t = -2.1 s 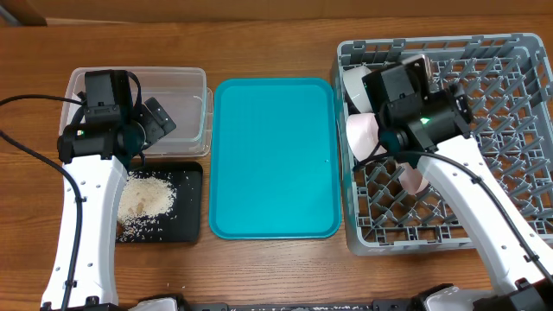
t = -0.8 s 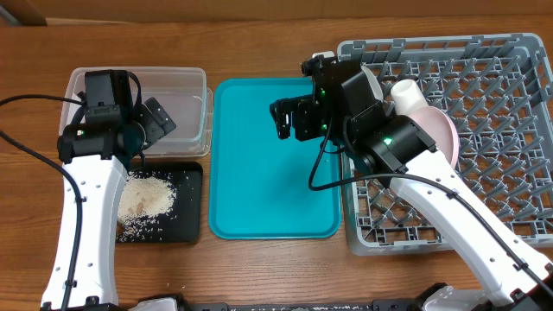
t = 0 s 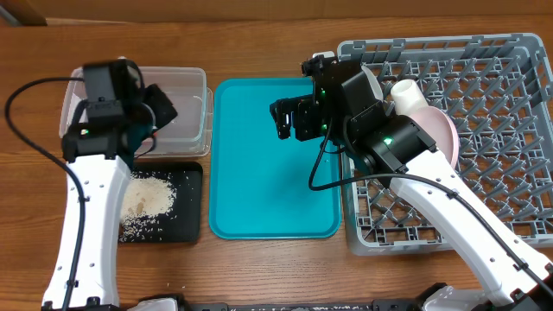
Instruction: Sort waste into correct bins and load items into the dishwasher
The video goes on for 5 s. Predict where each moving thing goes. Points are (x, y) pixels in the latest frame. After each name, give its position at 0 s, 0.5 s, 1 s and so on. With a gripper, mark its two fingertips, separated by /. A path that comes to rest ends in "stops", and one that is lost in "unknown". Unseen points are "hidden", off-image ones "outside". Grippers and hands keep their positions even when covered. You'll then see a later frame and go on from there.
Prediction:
robot's left gripper: (167, 104)/(167, 104) (194, 112)/(208, 109) (201, 116)/(212, 115) (206, 120)/(216, 119) (205, 115)/(216, 114) (166, 79)/(212, 76) stops
robot's right gripper: (273, 113)/(316, 102) (273, 113)/(316, 101) (273, 113)/(316, 102) (273, 113)/(316, 102) (273, 113)/(316, 102) (273, 113)/(316, 102) (273, 113)/(316, 102) (274, 112)/(317, 101) (279, 101)/(324, 89) (345, 55)/(404, 51) (434, 136)/(493, 141)

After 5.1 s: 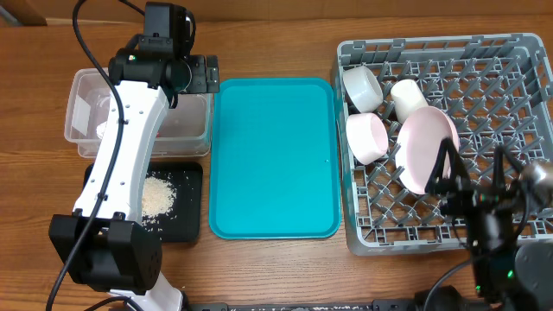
robot's left gripper: (166, 78)/(211, 76) (166, 78)/(211, 76) (166, 78)/(211, 76) (166, 78)/(211, 76) (166, 78)/(211, 76) (166, 78)/(211, 76) (166, 78)/(211, 76) (166, 78)/(211, 76) (166, 78)/(211, 76) (156, 70)/(205, 67) (119, 61)/(179, 55)
robot's right gripper: (436, 150)/(493, 156) (425, 170)/(476, 172) (415, 169)/(463, 171) (406, 175)/(453, 177) (391, 183)/(441, 175) (394, 182)/(444, 175) (403, 178)/(452, 178) stops

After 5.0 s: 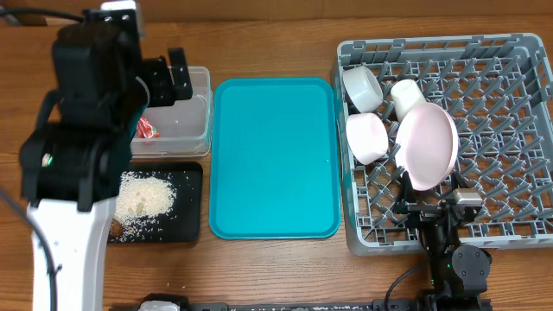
robot's left gripper: (119, 61)/(179, 55) (76, 84)/(149, 78) (84, 149)/(152, 142) (117, 188)/(171, 179) (142, 173)/(190, 171) (144, 182)/(190, 179) (147, 184)/(193, 182) stops

